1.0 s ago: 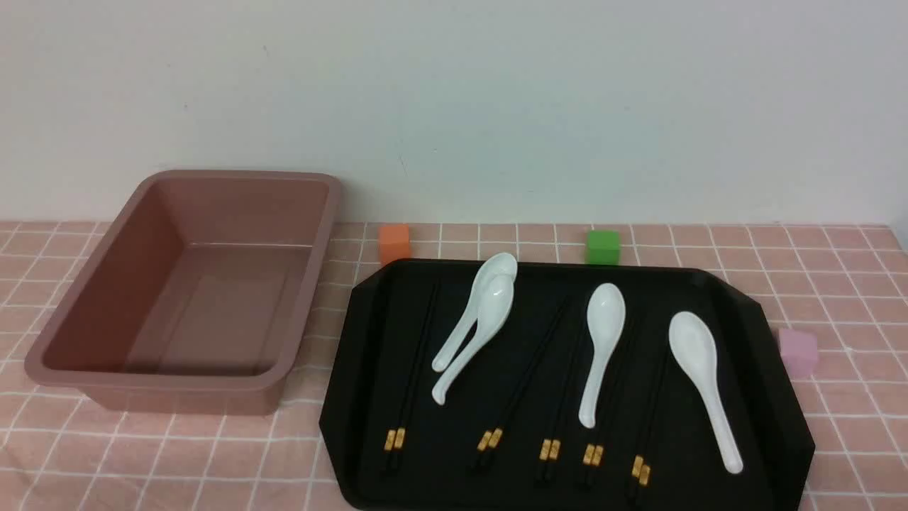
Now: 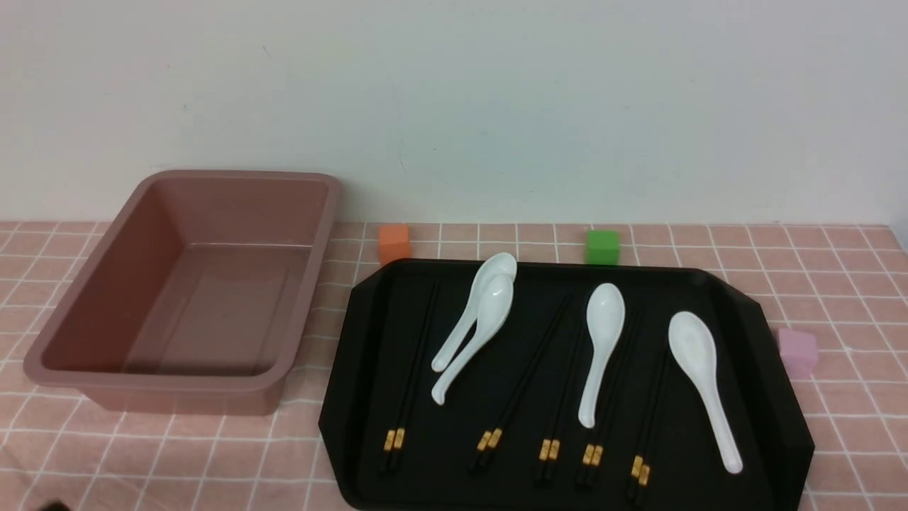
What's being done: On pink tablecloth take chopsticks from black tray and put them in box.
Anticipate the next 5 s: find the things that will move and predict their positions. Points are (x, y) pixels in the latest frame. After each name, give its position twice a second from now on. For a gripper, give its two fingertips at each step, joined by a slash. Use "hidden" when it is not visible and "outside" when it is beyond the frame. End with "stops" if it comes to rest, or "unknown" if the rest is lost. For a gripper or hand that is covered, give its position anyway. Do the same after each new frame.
pair of black chopsticks with gold bands: (413, 378) (413, 378) (413, 378) (413, 378) (413, 378) (413, 378) (412, 377) (410, 376) (384, 267) (260, 265) (246, 295)
robot's left gripper: outside (4, 438)/(7, 435) (228, 424)/(228, 424) (398, 414)/(398, 414) (387, 400)/(422, 409) (378, 410)/(419, 419) (384, 412)/(425, 420) (398, 413)/(411, 415) (379, 305)/(394, 306) (220, 298)/(235, 297) (196, 293)/(245, 291)

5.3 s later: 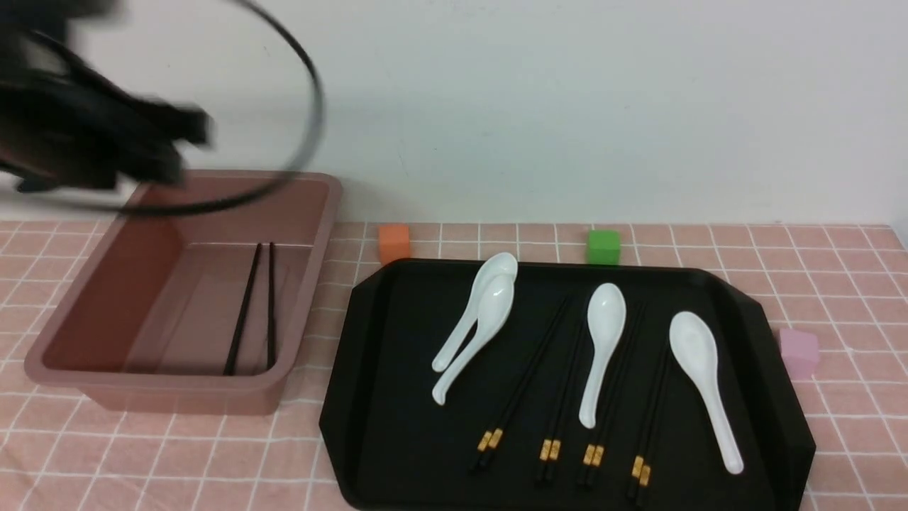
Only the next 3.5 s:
robot's left gripper: (110, 172)/(165, 165) outside outside outside outside stops

